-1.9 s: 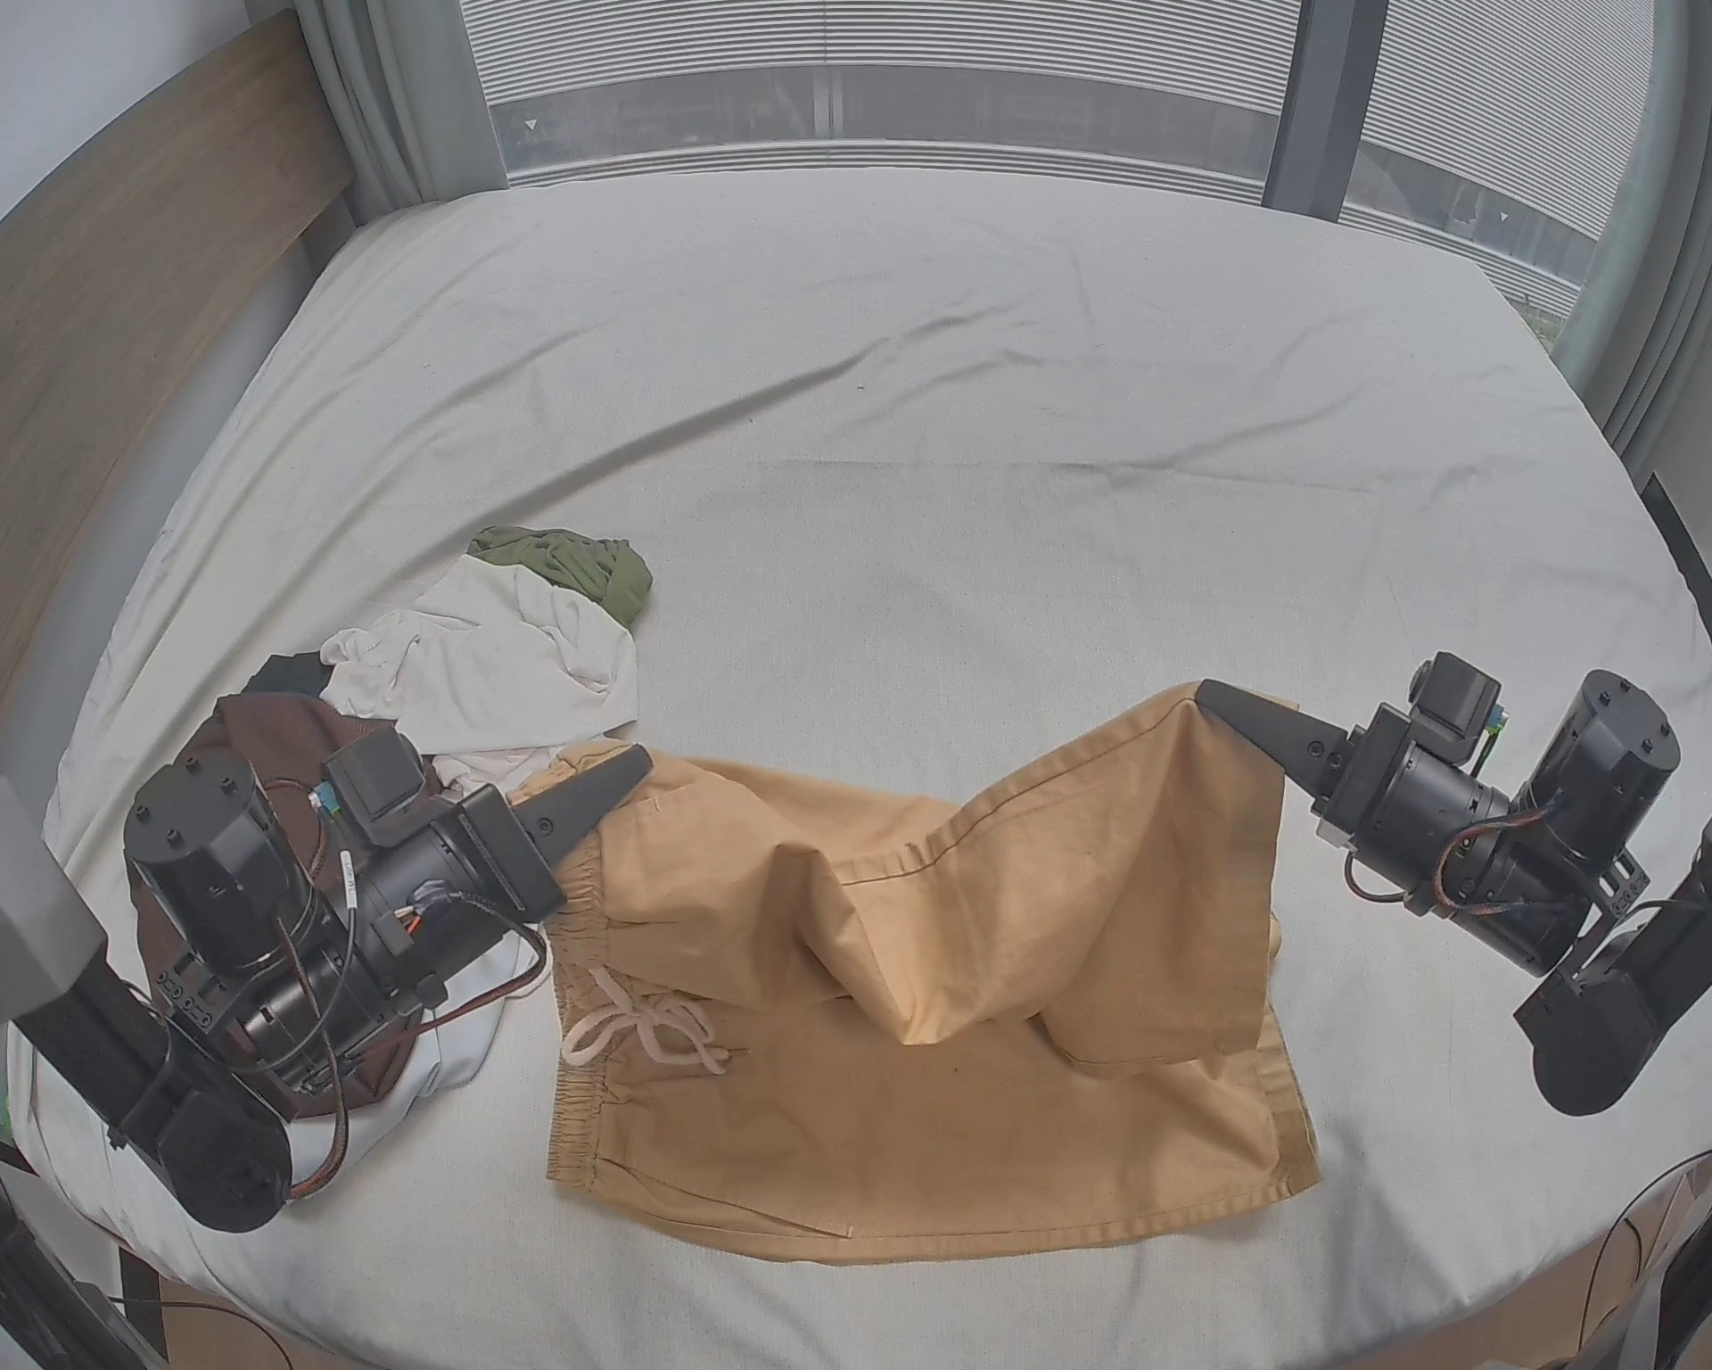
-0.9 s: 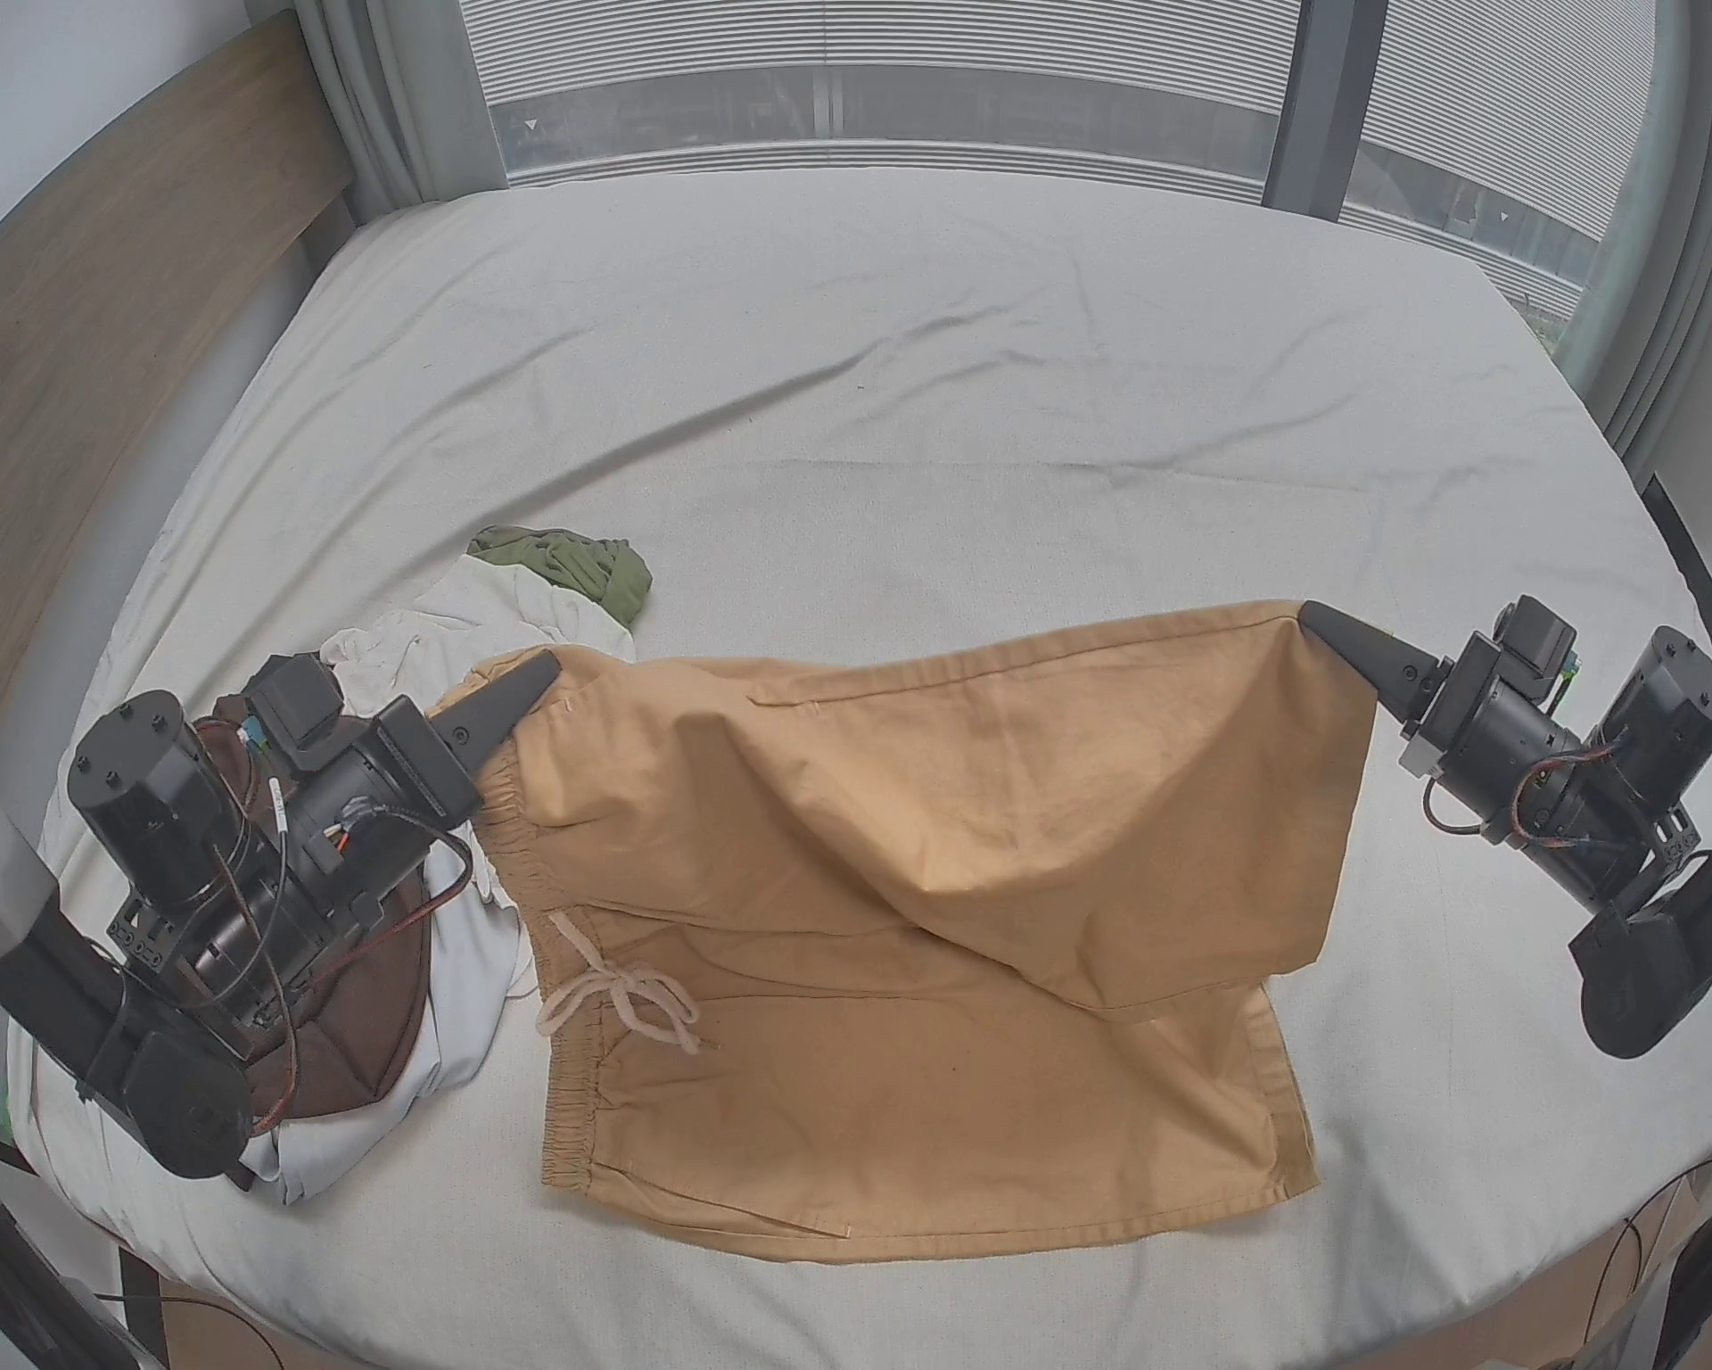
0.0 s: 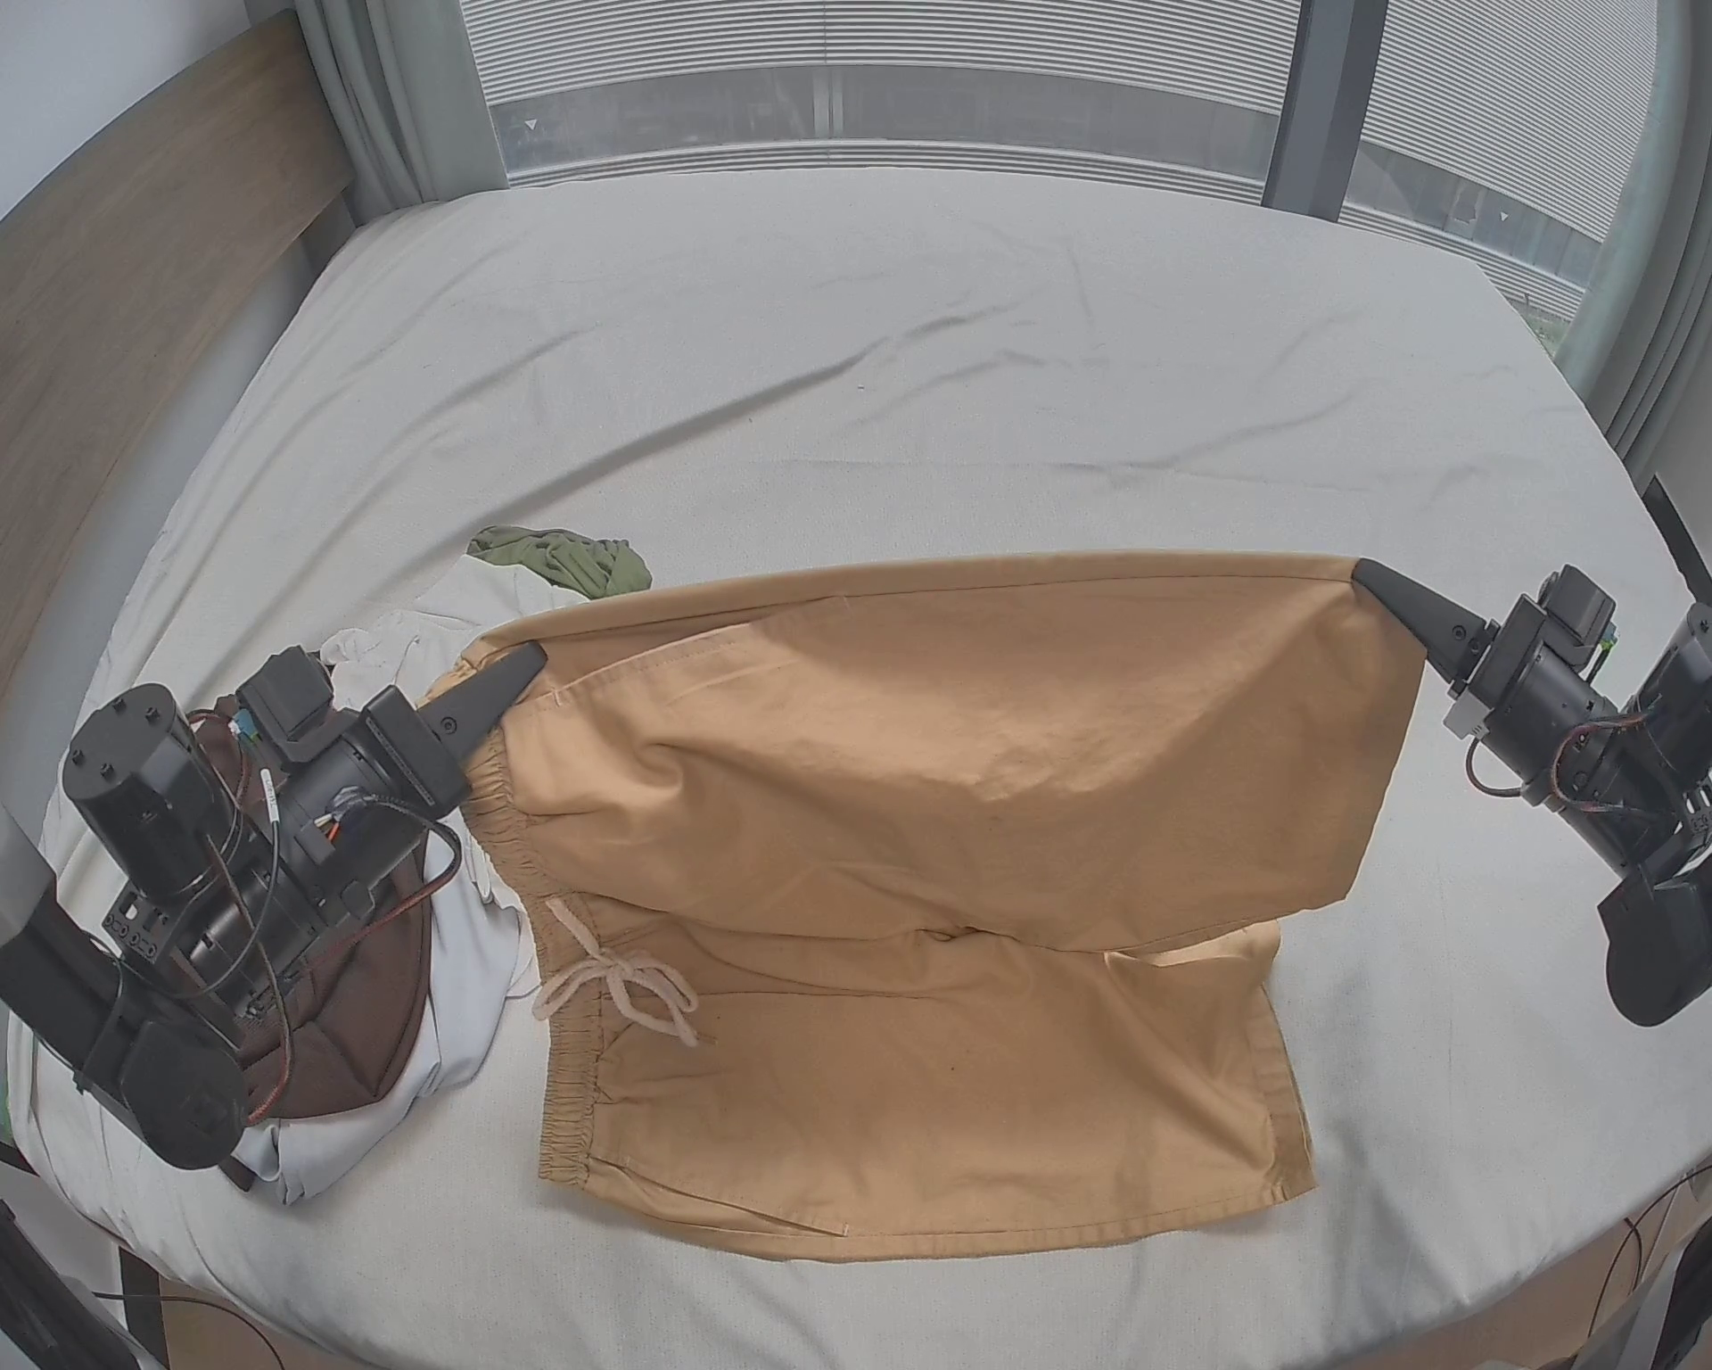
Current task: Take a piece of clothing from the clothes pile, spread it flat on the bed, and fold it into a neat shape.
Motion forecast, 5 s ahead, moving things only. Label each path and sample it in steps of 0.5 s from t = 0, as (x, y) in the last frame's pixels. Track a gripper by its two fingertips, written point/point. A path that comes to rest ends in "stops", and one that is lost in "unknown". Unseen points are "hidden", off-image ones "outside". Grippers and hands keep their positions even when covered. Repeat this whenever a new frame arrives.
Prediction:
tan drawstring shorts: (939, 891) (939, 894) (939, 895) (939, 896) (934, 894) (922, 892) (915, 912) (908, 933) stops
robot's left gripper: (526, 654)/(530, 650) (514, 657)/(518, 654) (514, 664)/(518, 661) (517, 665)/(521, 662) (545, 668)/(549, 665) (533, 637)/(538, 634) (543, 653)/(548, 649) (499, 682)/(571, 628) (481, 773)/(560, 726) (486, 812)/(569, 775) (500, 805)/(584, 771)
robot's right gripper: (1370, 562)/(1369, 565) (1377, 561)/(1377, 564) (1373, 553)/(1373, 556) (1336, 532)/(1337, 535) (1291, 539)/(1292, 542) (1250, 531)/(1251, 534) (1223, 537)/(1224, 540) (1208, 566)/(1235, 615) (1247, 781)/(1297, 801) (1246, 867)/(1302, 874) (1211, 902)/(1261, 903)

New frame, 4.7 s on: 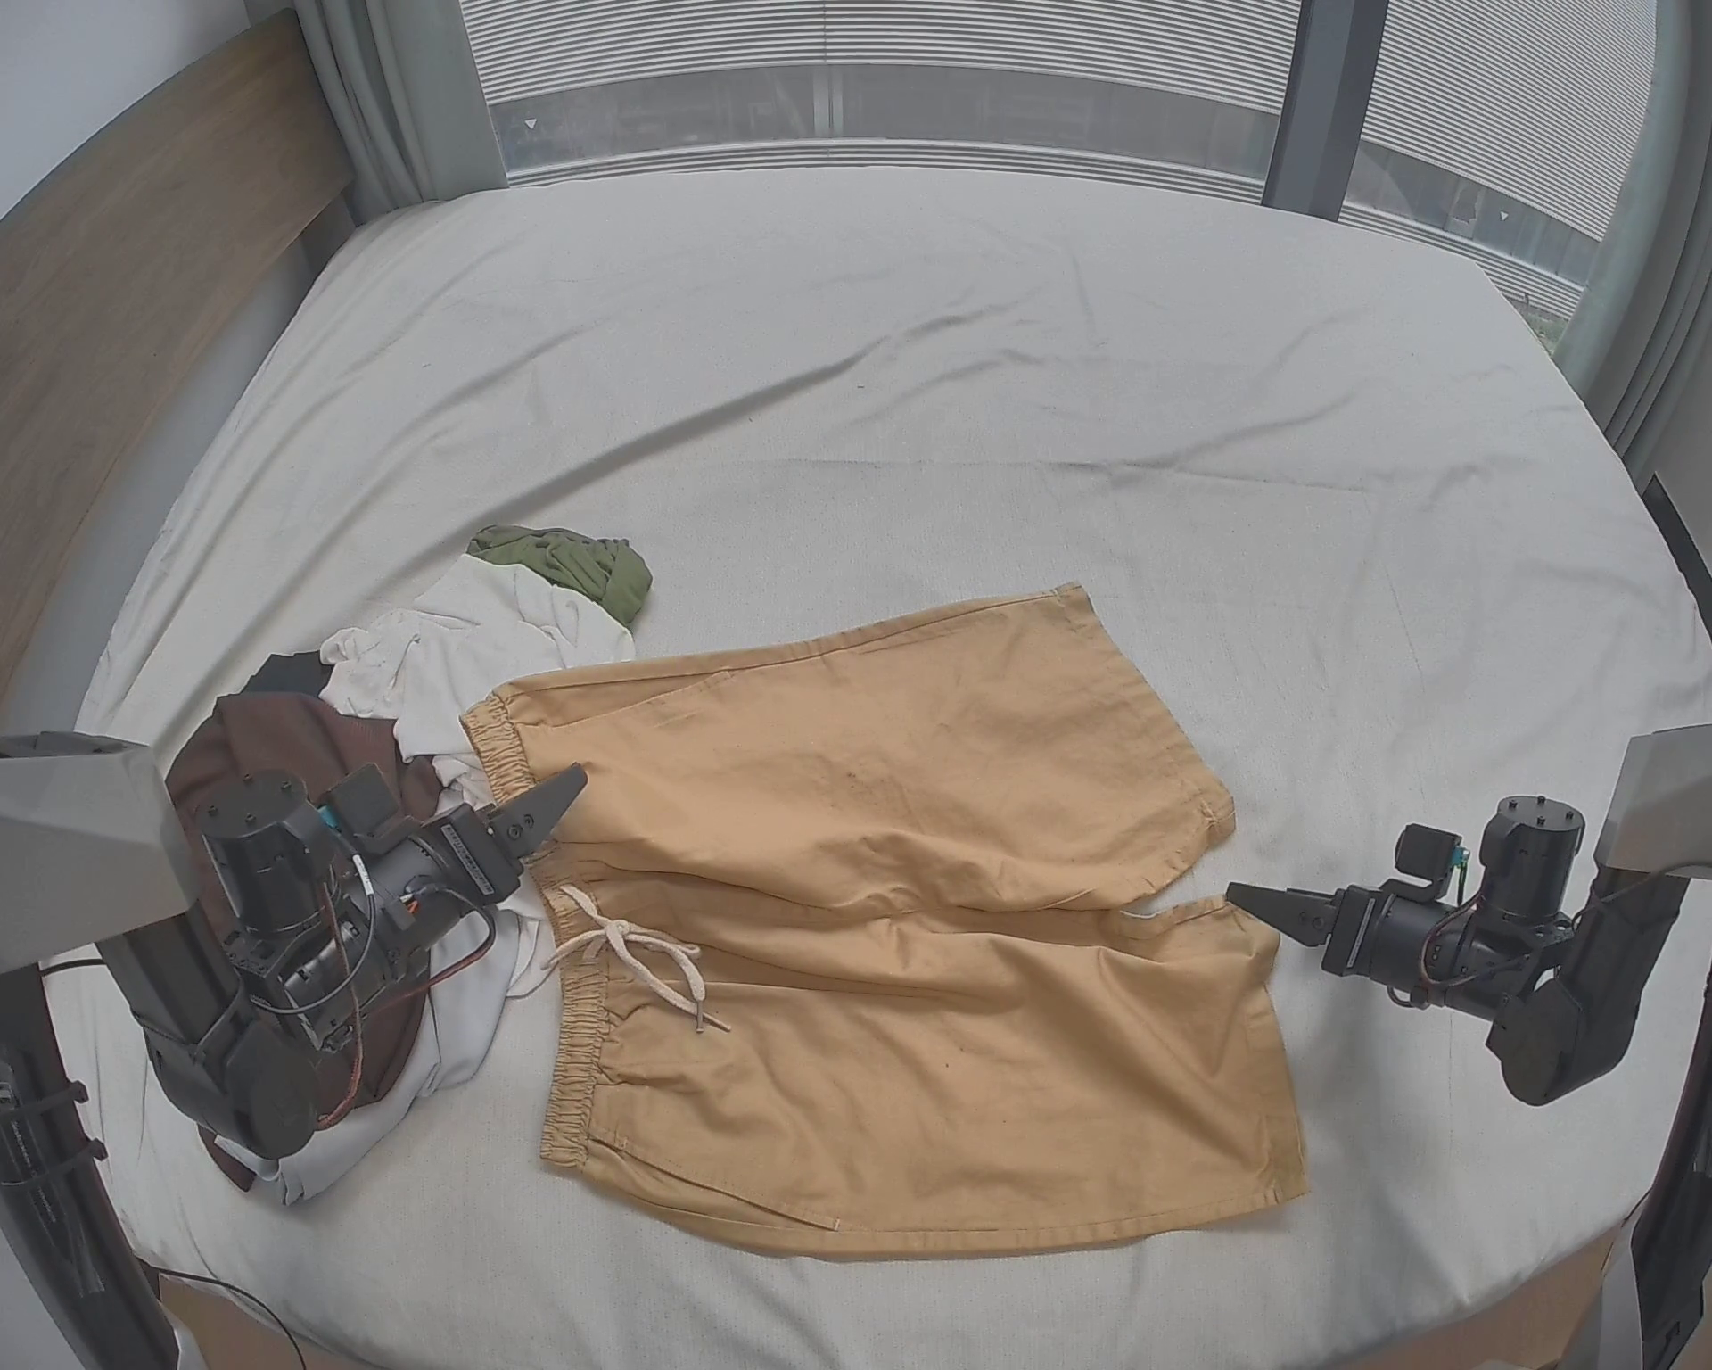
robot's left gripper: (496, 808)/(580, 774) (501, 806)/(585, 771) (503, 821)/(587, 787) (506, 862)/(591, 832) (481, 925)/(569, 904) (470, 1021)/(556, 1009) (515, 1106)/(604, 1095) (536, 1140)/(627, 1131) (560, 1149)/(624, 1142) (569, 1129)/(576, 1128) (570, 1118)/(577, 1117)
robot's right gripper: (1229, 890)/(1287, 893) (1226, 892)/(1237, 892) (1238, 849)/(1241, 850) (1232, 831)/(1262, 836) (1243, 750)/(1302, 758) (1244, 736)/(1302, 743) (1243, 739)/(1301, 746) (1239, 747)/(1298, 754) (1239, 748)/(1297, 755) (1238, 811)/(1302, 810) (1252, 926)/(1324, 910)

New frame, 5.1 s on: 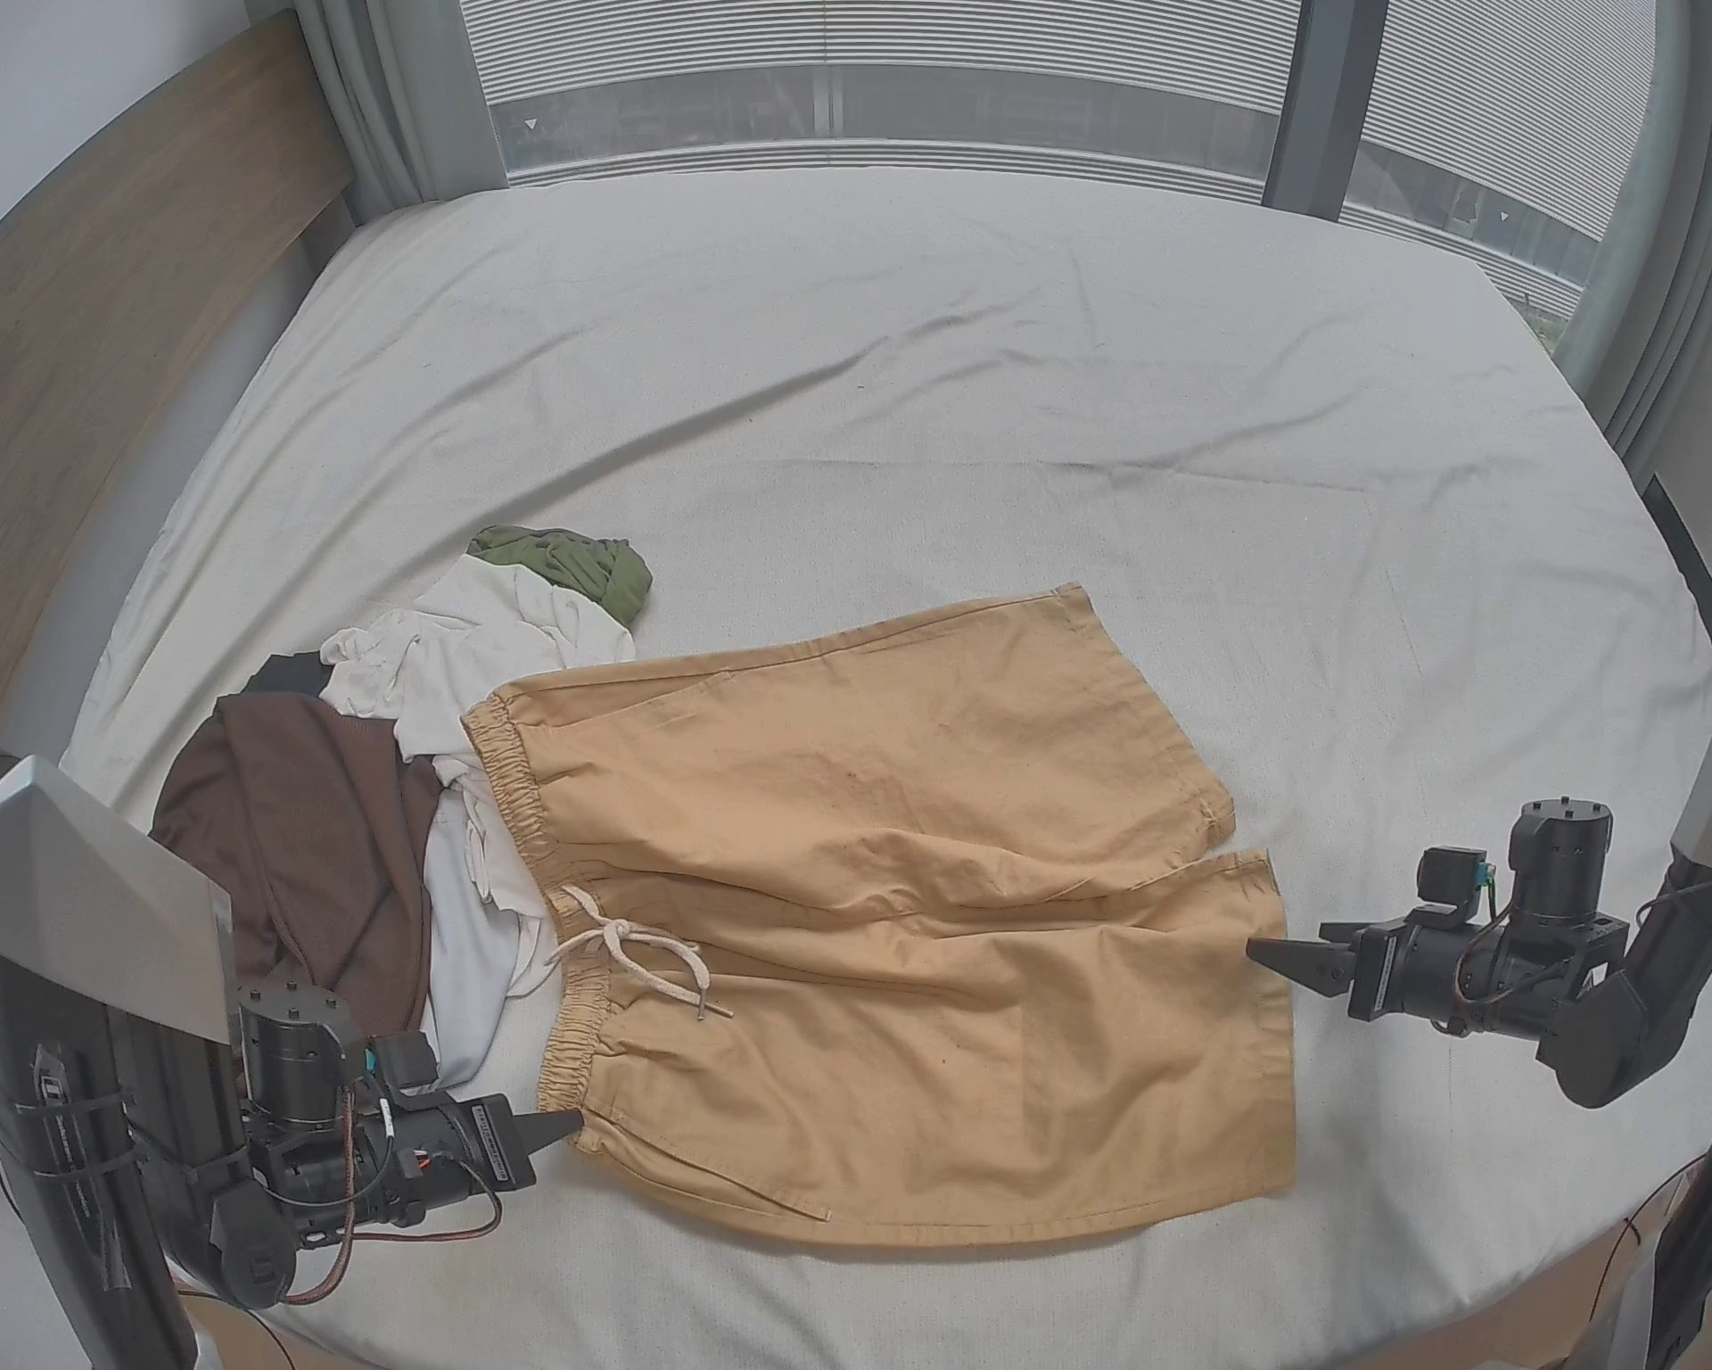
tan drawstring shorts: (902, 928) (902, 928) (902, 928) (902, 928) (902, 928) (902, 932) (902, 948) (900, 960) (893, 938) (884, 900) (875, 862)
robot's left gripper: (570, 1118)/(577, 1117) (568, 1116)/(575, 1115) (568, 1116)/(575, 1115) (568, 1116)/(575, 1115) (568, 1115)/(576, 1114) (571, 1113)/(577, 1112) (569, 1185)/(576, 1184) (536, 1198)/(542, 1198) (522, 1090)/(527, 1090) (524, 1024)/(529, 1024) (516, 956)/(520, 956)
robot's right gripper: (1254, 947)/(1326, 931) (1276, 1020)/(1350, 1001) (1265, 1119)/(1340, 1095) (1235, 1175)/(1311, 1151) (1230, 1179)/(1292, 1161) (1260, 1174)/(1264, 1173) (1262, 1192)/(1266, 1191) (1261, 1198)/(1265, 1195) (1260, 1127)/(1263, 1125) (1263, 1029)/(1266, 1027) (1267, 884)/(1269, 883)

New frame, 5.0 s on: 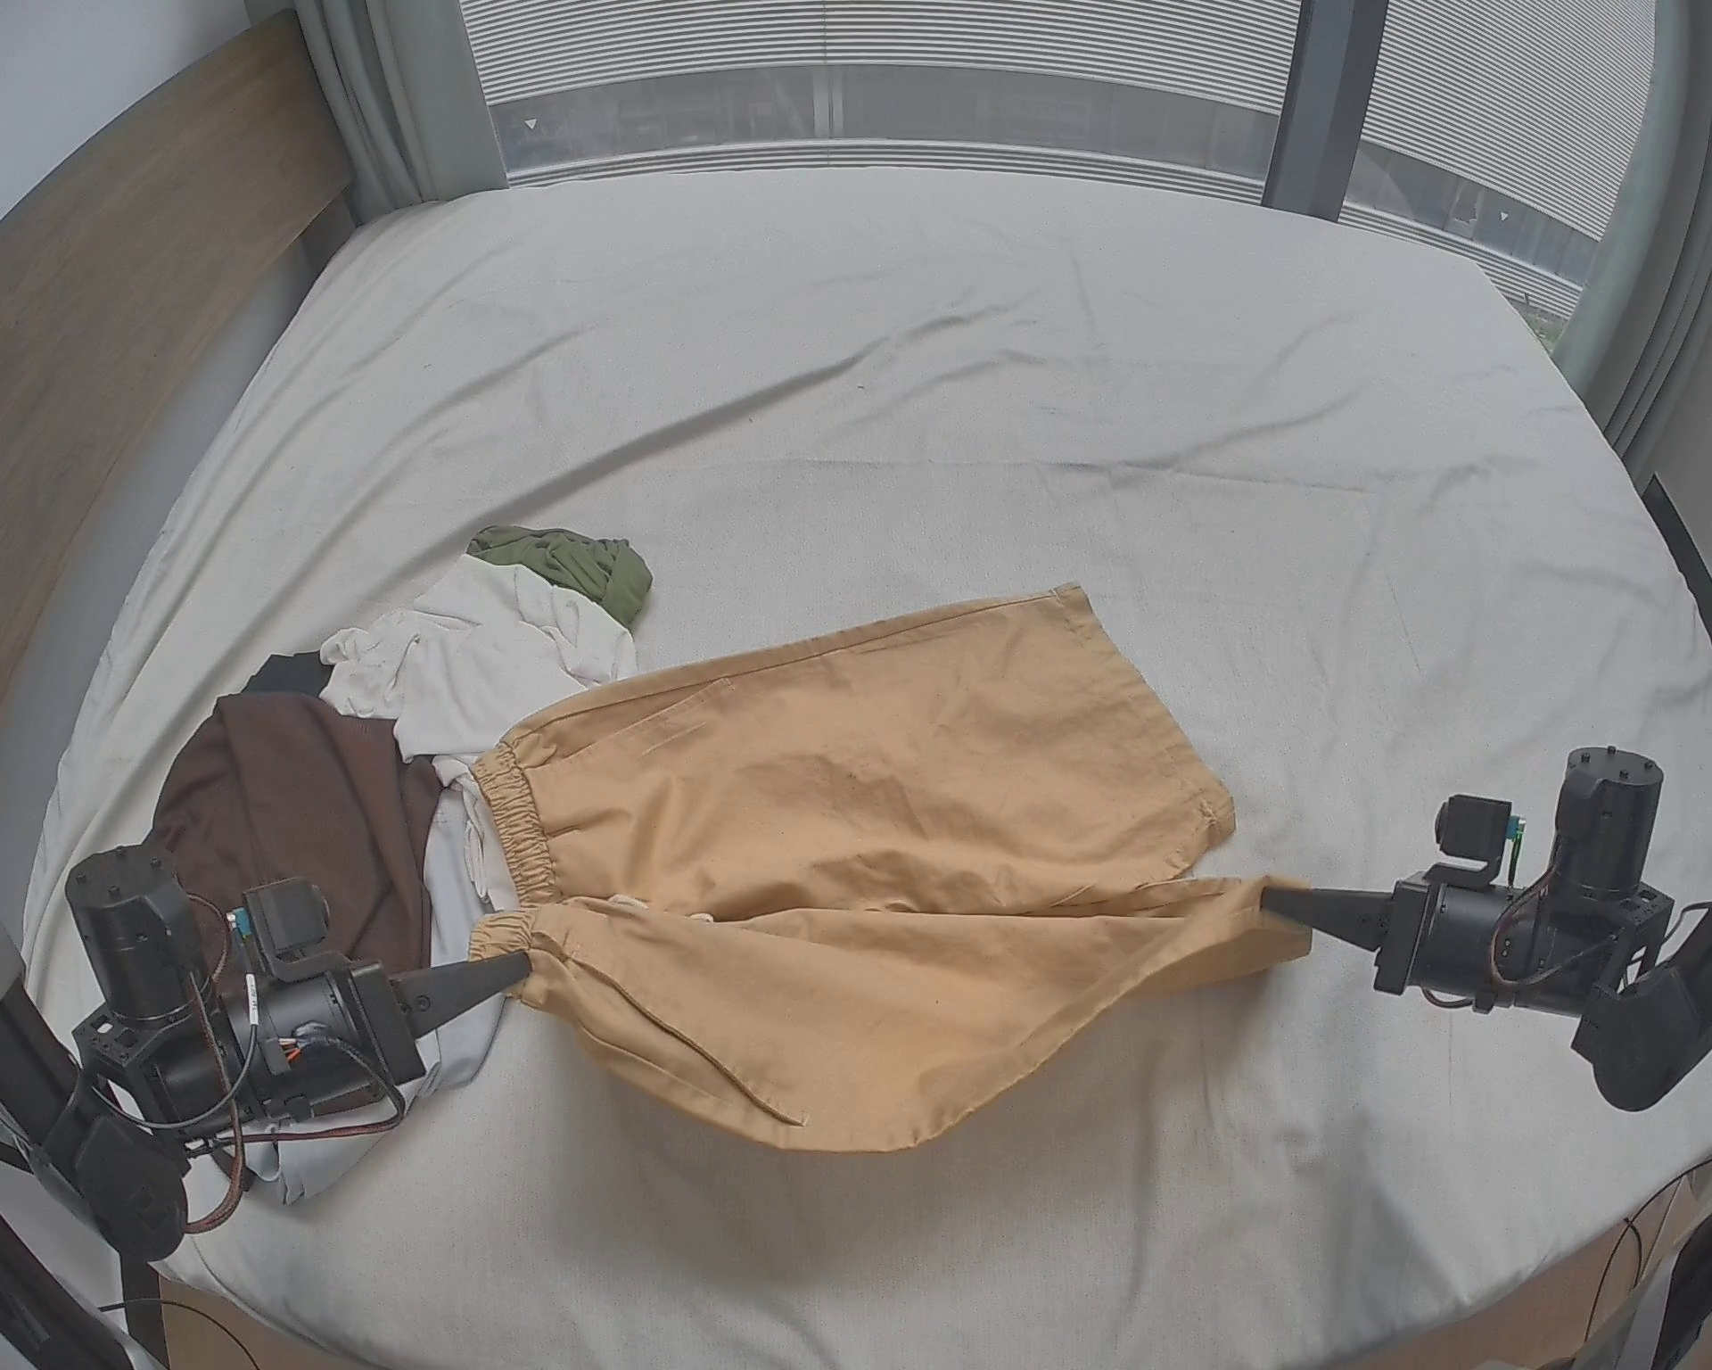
tan drawstring shorts: (875, 862) (880, 816) (902, 797) (909, 781) (902, 767) (893, 765) (881, 767) (870, 773) stops
robot's left gripper: (516, 956)/(520, 956) (512, 923)/(516, 923) (507, 881)/(511, 878) (500, 848)/(505, 845) (492, 816)/(497, 811) (492, 799)/(497, 794) (486, 771)/(490, 766) (480, 792)/(500, 769) (442, 788)/(501, 720) (438, 753)/(495, 685) (473, 797)/(542, 750)
robot's right gripper: (1267, 884)/(1269, 883) (1263, 750)/(1266, 750) (1237, 655)/(1240, 656) (1210, 588)/(1213, 590) (1172, 537)/(1175, 539) (1148, 536)/(1151, 538) (1132, 542)/(1135, 544) (1124, 552)/(1134, 558) (1109, 568)/(1173, 604) (1180, 644)/(1235, 675) (1178, 754)/(1234, 781)

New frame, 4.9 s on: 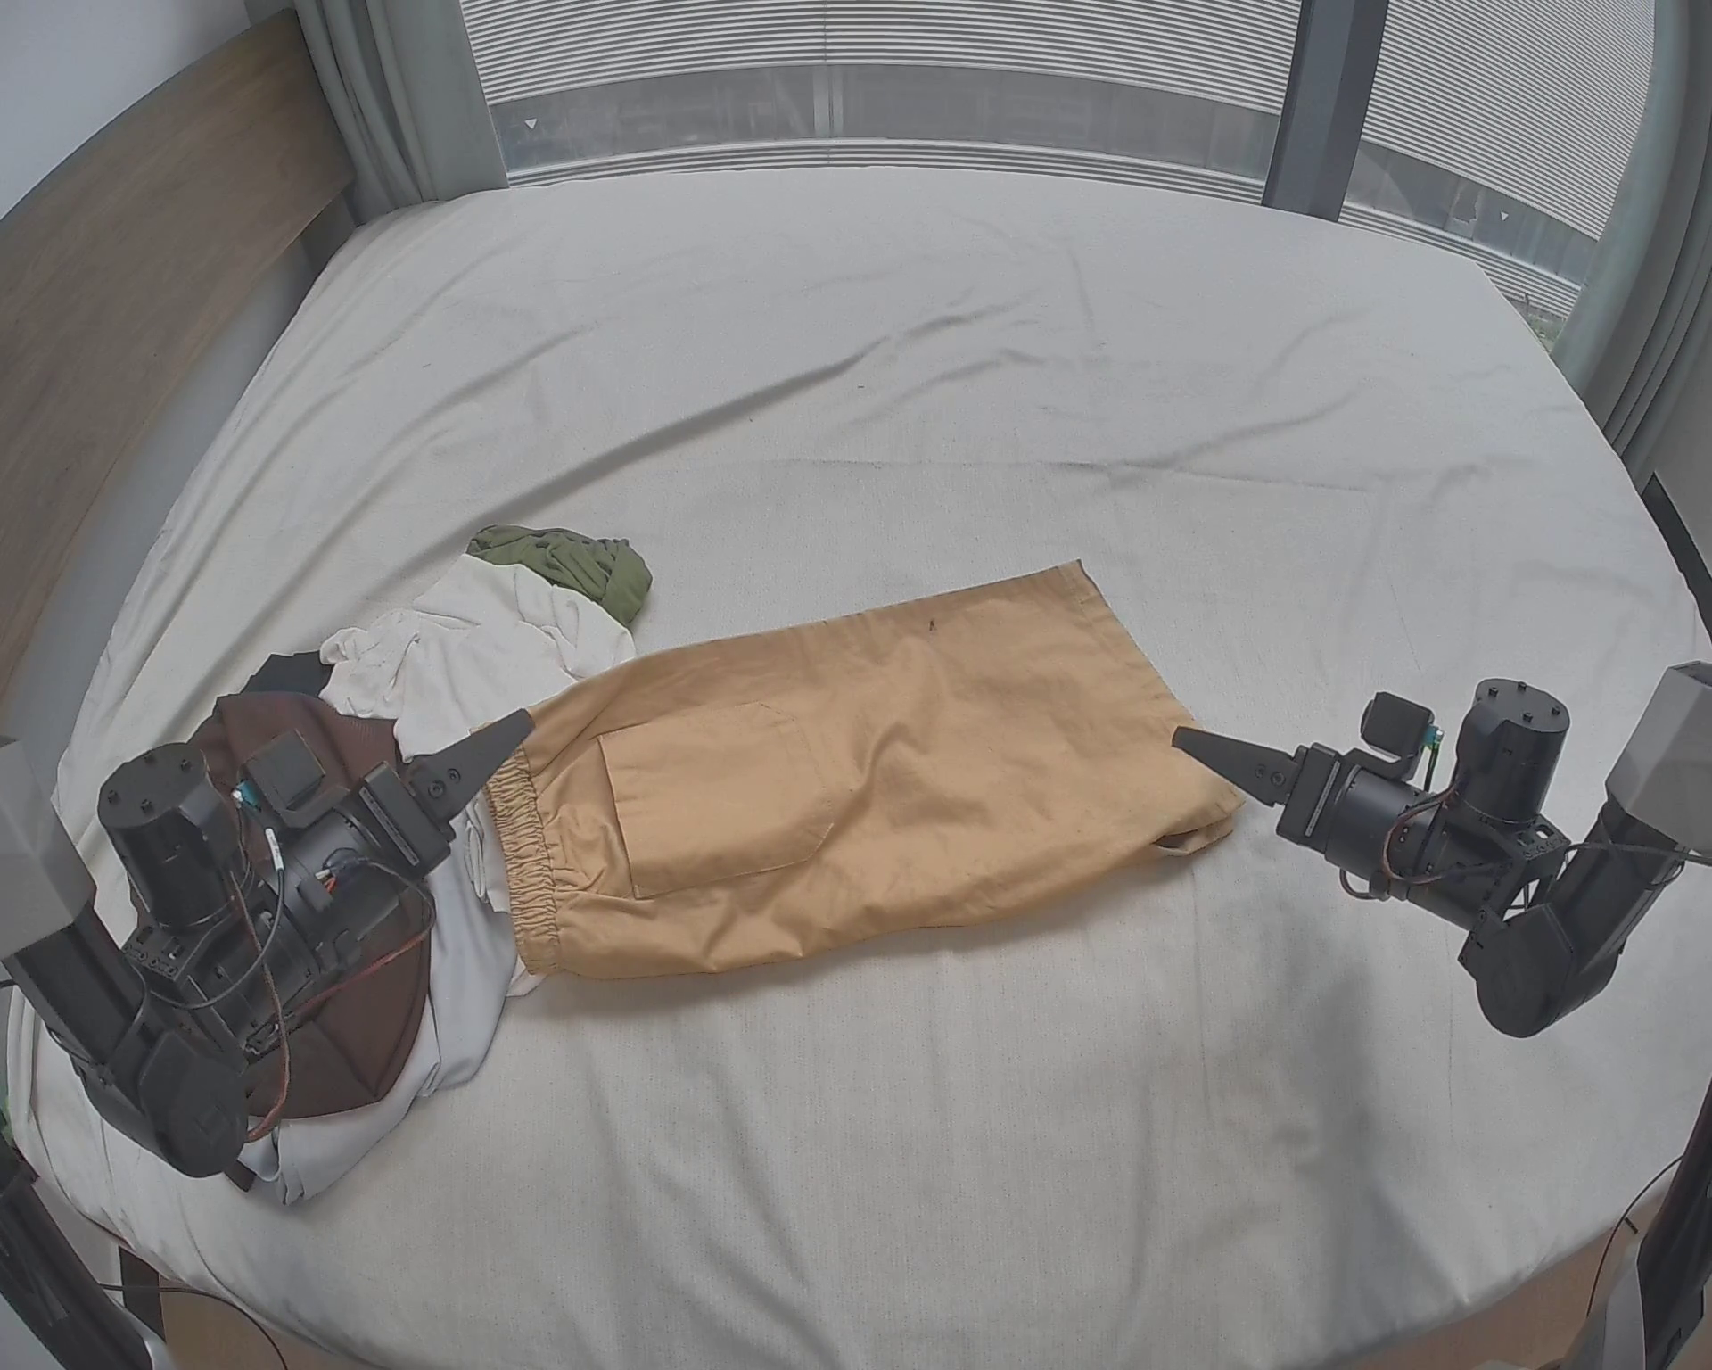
tan drawstring shorts: (861, 779) (861, 779) (861, 779) (861, 779) (861, 779) (861, 779) (861, 779) (875, 799) (898, 834) (921, 868) (948, 905)
robot's left gripper: (464, 783)/(530, 730) (490, 823)/(563, 780) (495, 838)/(571, 798) (495, 840)/(571, 801) (493, 839)/(569, 800) (488, 830)/(563, 789) stops
robot's right gripper: (1180, 740)/(1235, 767) (1171, 795)/(1229, 825) (1161, 815)/(1221, 845) (1146, 834)/(1207, 864) (1119, 828)/(1183, 858) (1087, 771)/(1151, 811) (1033, 782)/(1103, 819) (1055, 808)/(1086, 824) (1079, 870)/(1085, 872) (1133, 957)/(1139, 958) (1186, 1042)/(1193, 1042)

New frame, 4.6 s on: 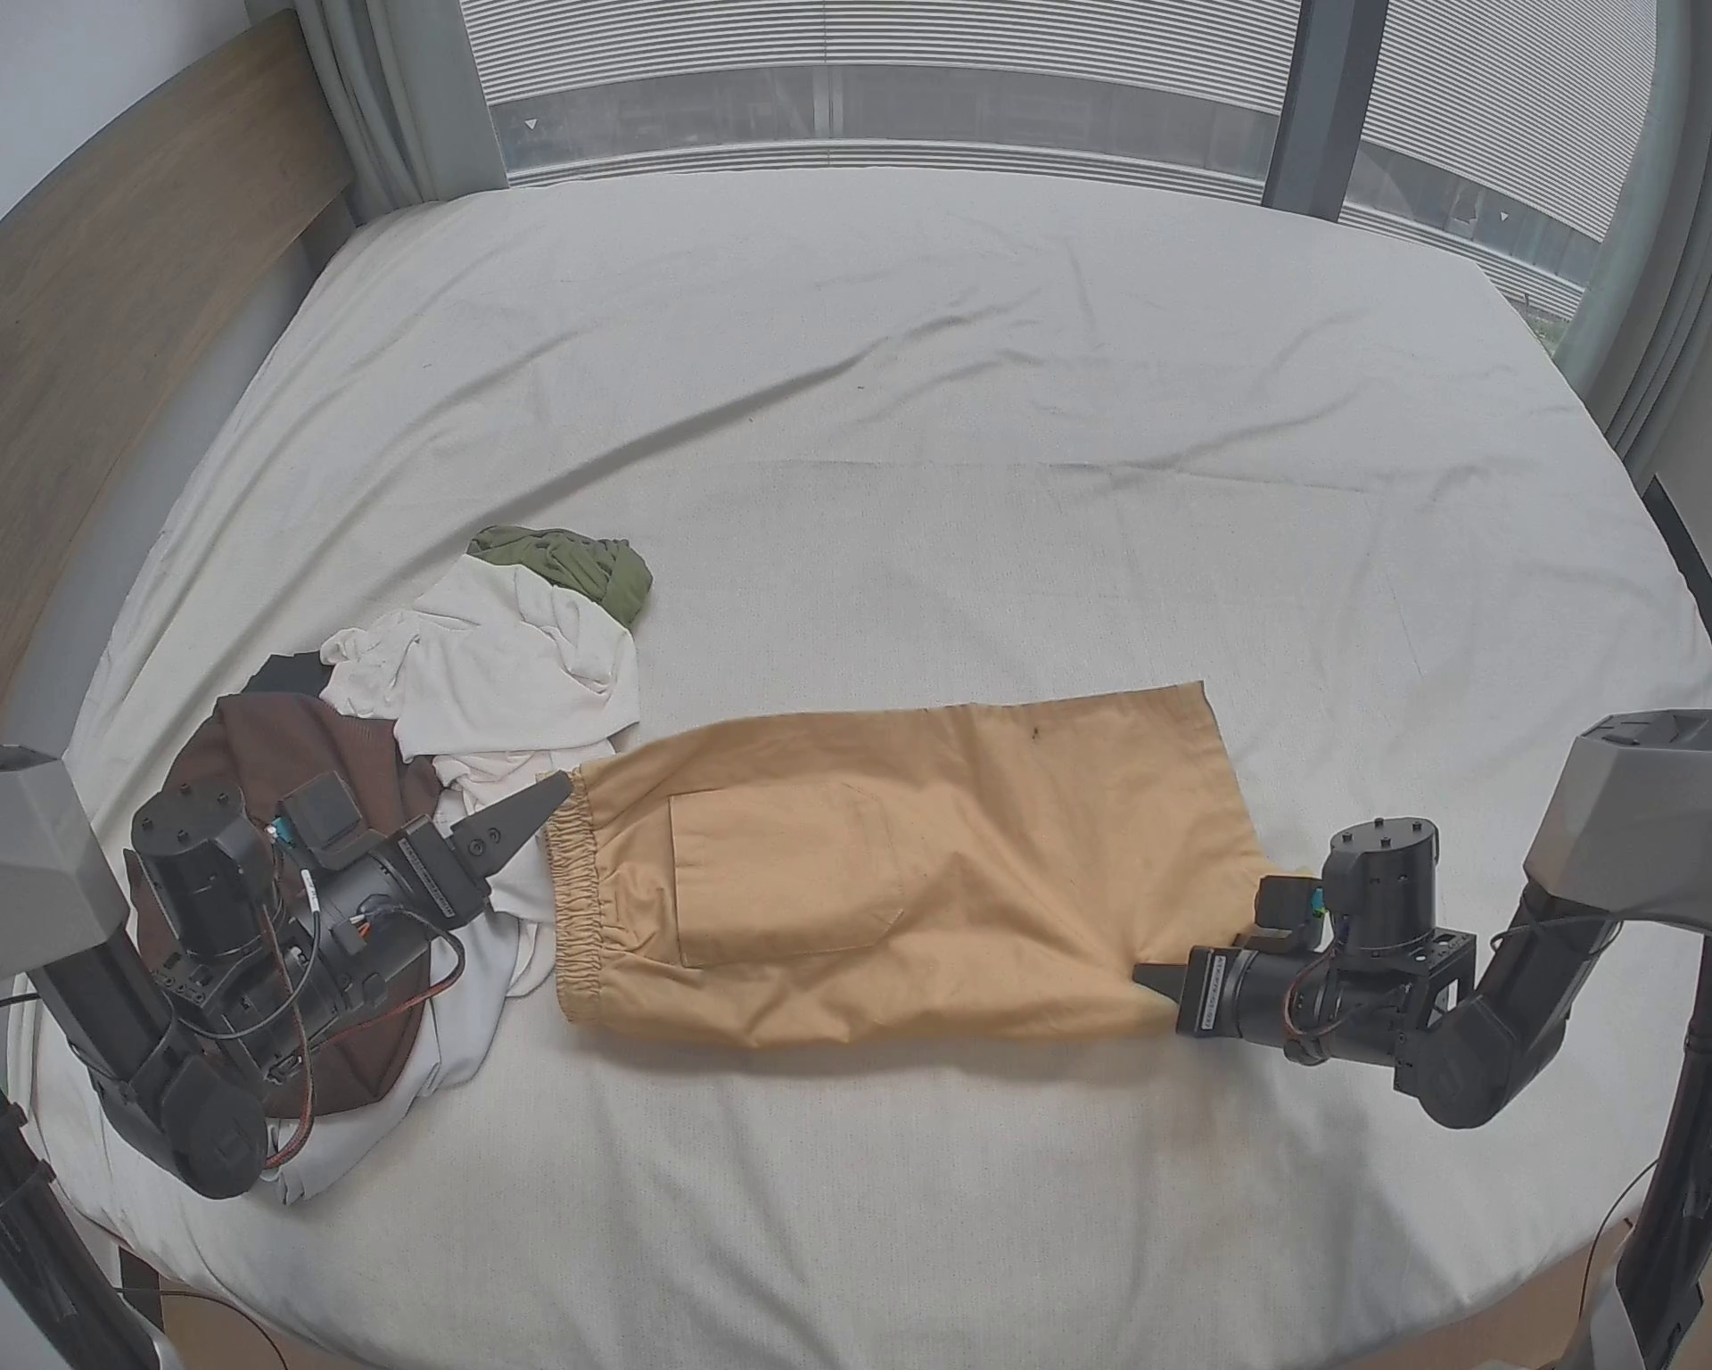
tan drawstring shorts: (926, 875) (953, 913) (981, 951) (998, 976) stops
robot's left gripper: (489, 823)/(563, 783) (492, 826)/(566, 785) (496, 831)/(570, 791) (495, 832)/(570, 792) (500, 846)/(575, 807) (522, 909)/(598, 877) (565, 976)/(648, 956) (594, 1017)/(684, 998) (625, 1048)/(720, 1029) (669, 1044)/(752, 999) (683, 1020)/(759, 962)
robot's right gripper: (1144, 977)/(1150, 977) (1194, 1054)/(1201, 1054) (1224, 1091)/(1231, 1090) (1186, 1116)/(1254, 1106) (1098, 1226)/(1199, 1186) (1013, 1198)/(1110, 1145) (1075, 946)/(1160, 920) (1153, 817)/(1229, 809) (1172, 794)/(1246, 789) stops

